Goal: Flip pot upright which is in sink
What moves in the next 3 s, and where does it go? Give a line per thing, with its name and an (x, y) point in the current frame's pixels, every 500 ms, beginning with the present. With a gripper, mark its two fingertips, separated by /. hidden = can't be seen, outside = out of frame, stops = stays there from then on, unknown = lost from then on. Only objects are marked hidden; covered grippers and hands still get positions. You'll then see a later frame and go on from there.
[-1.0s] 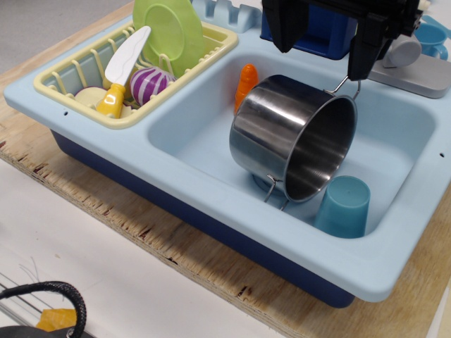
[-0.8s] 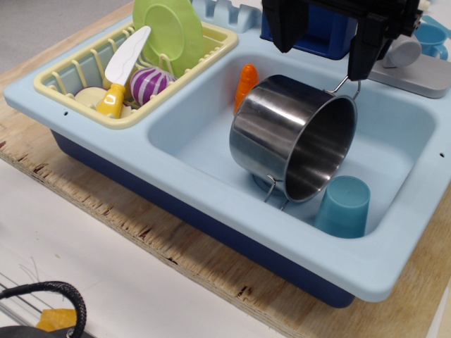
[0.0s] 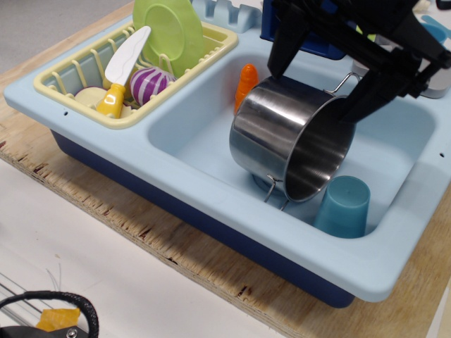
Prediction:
stainless steel pot: (293, 138) (293, 138) (293, 138) (292, 136) (300, 137) (318, 136) (259, 139)
black robot gripper: (275, 77)/(347, 122) (291, 88)/(350, 131) (290, 87)/(342, 130) (269, 91)/(322, 127) (262, 100)/(303, 118) (258, 111)/(282, 115) (212, 96)/(247, 110)

